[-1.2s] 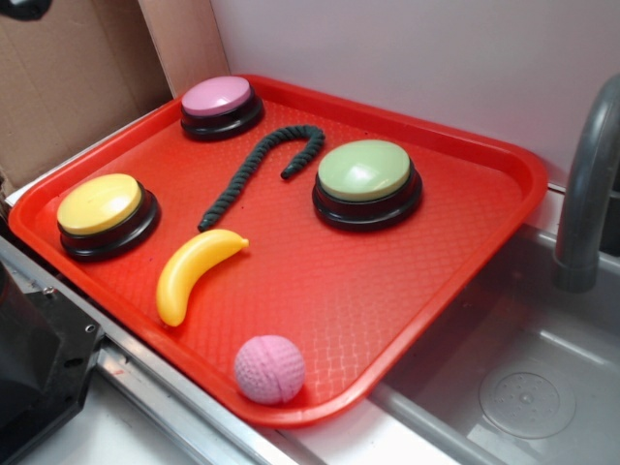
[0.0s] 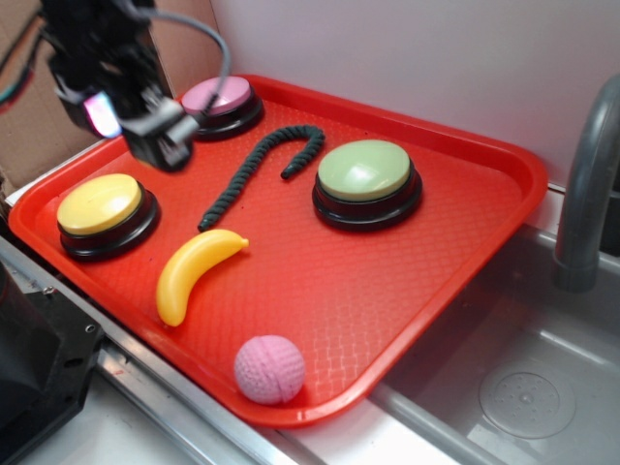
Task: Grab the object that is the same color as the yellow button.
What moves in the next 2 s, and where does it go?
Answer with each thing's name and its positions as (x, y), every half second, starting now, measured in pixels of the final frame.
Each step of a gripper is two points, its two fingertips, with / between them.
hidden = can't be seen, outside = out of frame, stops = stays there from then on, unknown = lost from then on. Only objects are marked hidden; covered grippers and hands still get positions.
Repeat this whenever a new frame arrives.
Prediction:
yellow toy banana: (192, 266) (192, 266) (192, 267) (185, 240) (156, 106)
robot's right gripper: (119, 131)/(172, 156) (168, 210)/(226, 233) (180, 248)/(230, 267) (182, 249)/(219, 263) (161, 109)/(199, 116)

